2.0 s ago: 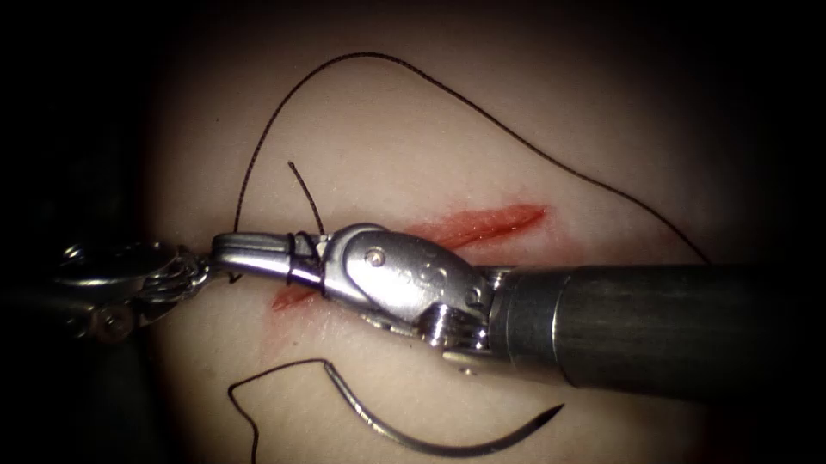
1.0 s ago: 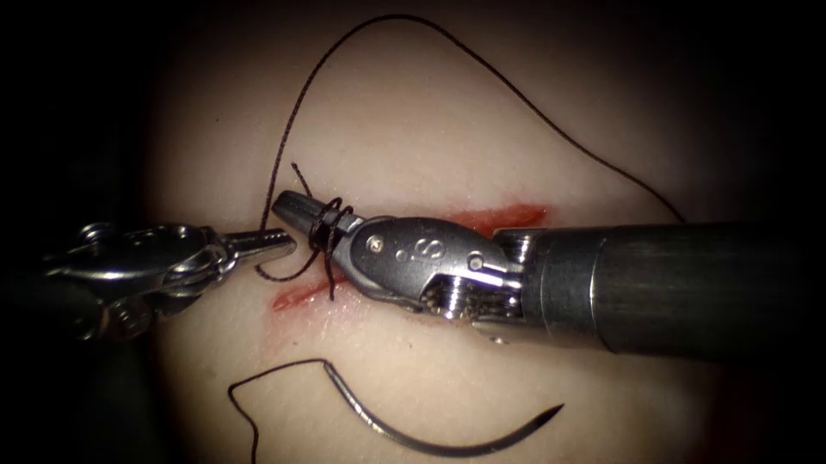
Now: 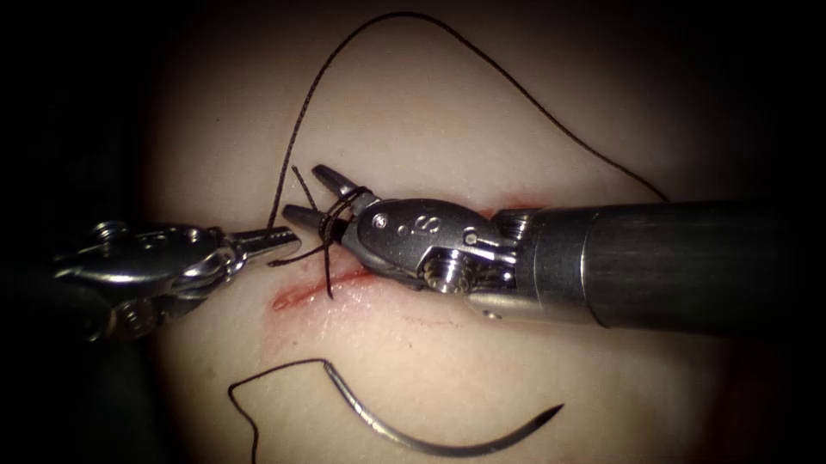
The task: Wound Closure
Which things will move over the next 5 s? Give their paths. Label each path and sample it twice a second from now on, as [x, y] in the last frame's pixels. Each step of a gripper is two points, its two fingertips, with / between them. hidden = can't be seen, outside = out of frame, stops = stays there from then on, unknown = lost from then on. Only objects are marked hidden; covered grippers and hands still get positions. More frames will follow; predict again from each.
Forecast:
black suture thread: [400, 155] [403, 158] [406, 161] [404, 163] [402, 166] [399, 169] [396, 171] [394, 174] [398, 192] [400, 201] [398, 205]
left gripper: [296, 233]/[299, 242] [310, 247]/[314, 256] [325, 260]/[328, 269] [294, 213]/[297, 222] [251, 151]/[256, 159] [228, 97]/[233, 104] [233, 55]/[236, 62] [237, 13]/[240, 21] [248, 4]/[250, 6] [216, 0]/[218, 0] [200, 0]/[203, 0]
right gripper: [315, 169]/[285, 210] [304, 179]/[286, 205] [294, 189]/[288, 200] [303, 215]/[299, 223] [318, 245]/[314, 255] [330, 272]/[327, 282] [340, 294]/[338, 306] [350, 316]/[350, 329] [343, 370]/[345, 383] [354, 403]/[357, 416] [369, 411]/[372, 424]

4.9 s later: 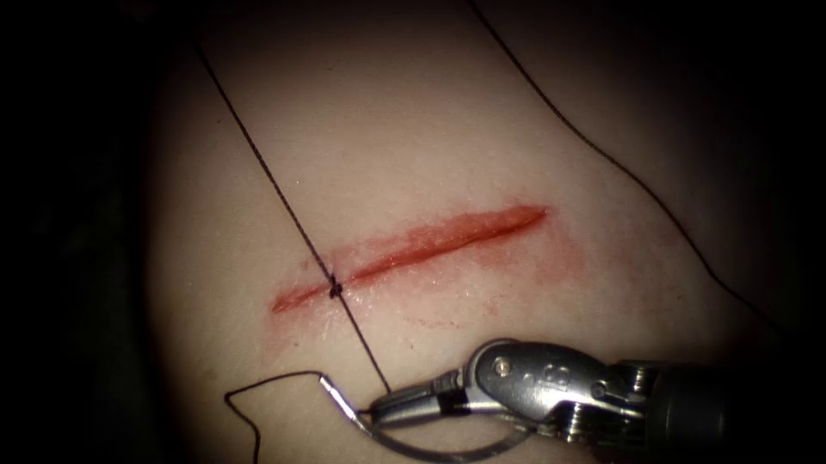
black suture thread: [398, 204] [398, 209] [394, 209] [392, 210] [393, 213] [394, 215] [394, 216] [399, 217] [412, 215] [407, 209] [407, 208]
curved suture needle: [427, 438] [425, 446] [421, 450] [419, 454] [420, 456] [422, 458] [429, 460] [439, 461] [454, 461] [465, 461] [465, 461]
left gripper: [200, 0]/[203, 0] outside outside outside outside outside outside outside [257, 0]/[260, 1] [245, 3]/[248, 10] [253, 21]/[256, 29]
right gripper: [370, 407]/[373, 420] [363, 428]/[366, 440] [355, 427]/[359, 439] [352, 429]/[356, 441] [356, 437]/[360, 448] [358, 441]/[362, 453] [359, 443]/[363, 454] [367, 440]/[375, 457] [412, 390]/[441, 446] [474, 247]/[507, 361] [390, 230]/[410, 304]

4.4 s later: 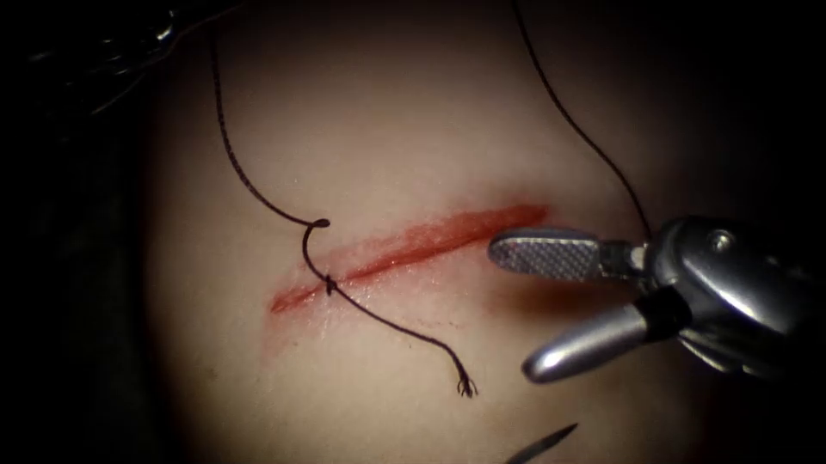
black suture thread: [407, 209] [407, 208] [407, 207] [404, 205] [392, 201] [392, 203] [400, 208] [409, 213] [421, 216] [427, 217] [430, 217]
left gripper: [244, 0]/[246, 6] [252, 17]/[254, 25] [260, 35]/[262, 43] [266, 67]/[268, 75] [264, 155]/[267, 162] [286, 190]/[289, 196] [325, 188]/[327, 195] [359, 186]/[361, 193] [376, 184]/[377, 191] [385, 185]/[387, 193] [391, 189]/[392, 196]
right gripper: [490, 250]/[527, 372] [407, 233]/[429, 315] [323, 217]/[332, 258] [257, 199]/[256, 208] [264, 174]/[264, 183] [275, 202]/[276, 211] [287, 265]/[290, 274] [304, 316]/[308, 325] [341, 316]/[347, 324] [367, 327]/[374, 334] [385, 345]/[392, 351]

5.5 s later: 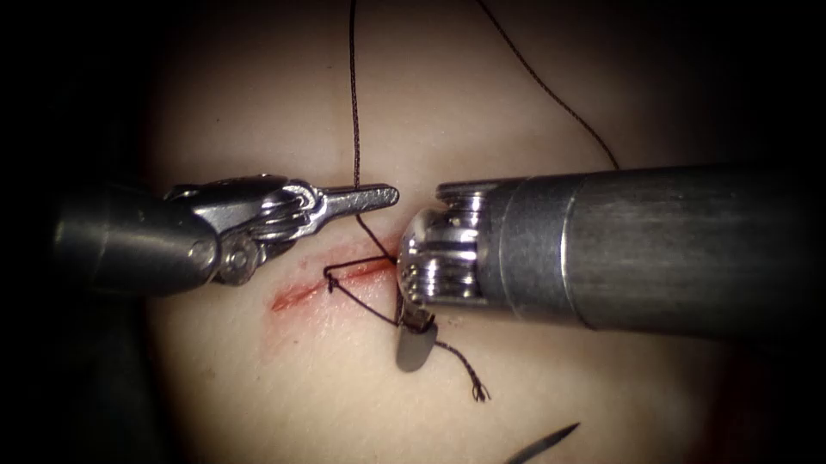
black suture thread: [432, 217] [422, 208] [416, 243] [421, 276] [435, 291] [440, 296] [443, 280] [428, 251] [393, 212] [391, 207] [388, 202]
left gripper: [396, 192]/[398, 200] [327, 293]/[327, 301] [329, 399]/[326, 403] [364, 462]/[361, 462] [403, 462]/[400, 462] [398, 462]/[395, 462] [377, 462]/[374, 462] [358, 389]/[357, 392] [341, 238]/[342, 247] [313, 228]/[314, 237] [284, 219]/[286, 227]
right gripper: [403, 363]/[410, 369] [355, 245]/[363, 253] [320, 169]/[326, 179] [307, 136]/[311, 147] [318, 159]/[322, 169] [327, 172]/[334, 191] [341, 159]/[355, 196] [340, 167]/[351, 204] [316, 198]/[314, 210] [294, 187]/[292, 200] [273, 177]/[270, 189]

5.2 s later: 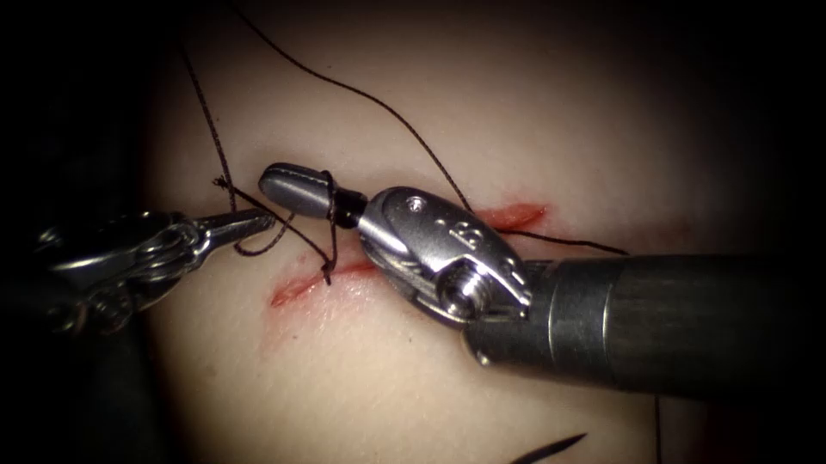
black suture thread: [387, 200] [380, 200] [373, 200] [371, 199] [384, 194] [398, 190] [413, 187] [413, 193] [419, 193] [419, 207] [423, 215]
left gripper: [272, 215]/[275, 223] [301, 253]/[303, 260] [330, 290]/[331, 298] [345, 302]/[345, 310] [299, 214]/[300, 221] [254, 125]/[255, 133] [201, 26]/[204, 34] [219, 12]/[222, 18] [230, 0]/[232, 1] [233, 0]/[236, 0] [260, 0]/[263, 1]
right gripper: [265, 173]/[261, 184] [267, 173]/[253, 198] [269, 173]/[246, 211] [276, 180]/[247, 226] [299, 217]/[281, 250] [323, 254]/[315, 274] [339, 326]/[341, 340] [359, 366]/[368, 378] [382, 340]/[390, 351] [370, 349]/[378, 361] [357, 360]/[364, 372]

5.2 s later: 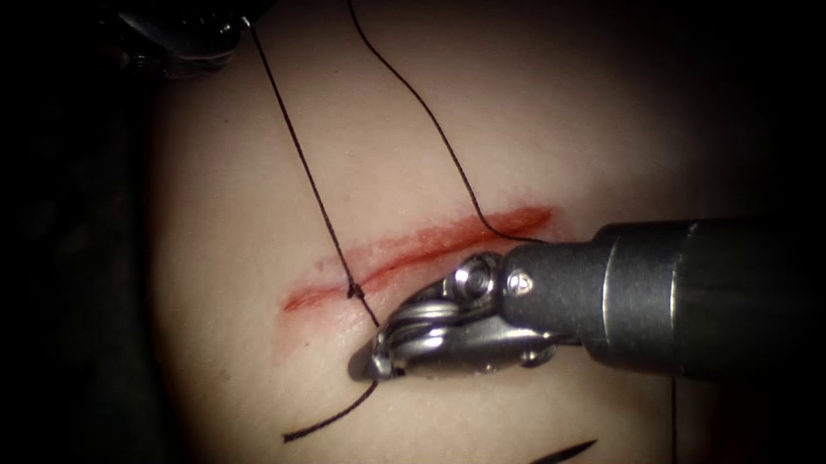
left gripper: [277, 0]/[280, 1] [272, 0]/[275, 1] [266, 0]/[270, 0] [263, 0]/[267, 0] [261, 0]/[265, 0] [261, 2]/[265, 5] [262, 4]/[266, 11] [274, 6]/[277, 16] [325, 9]/[329, 19] [366, 11]/[370, 22] [366, 10]/[370, 21]
right gripper: [351, 365]/[357, 378] [326, 361]/[330, 375] [301, 357]/[304, 372] [296, 359]/[299, 374] [297, 363]/[299, 377] [325, 340]/[332, 387] [360, 311]/[374, 398] [380, 279]/[394, 394] [337, 236]/[334, 328] [295, 202]/[279, 276] [261, 205]/[246, 278]

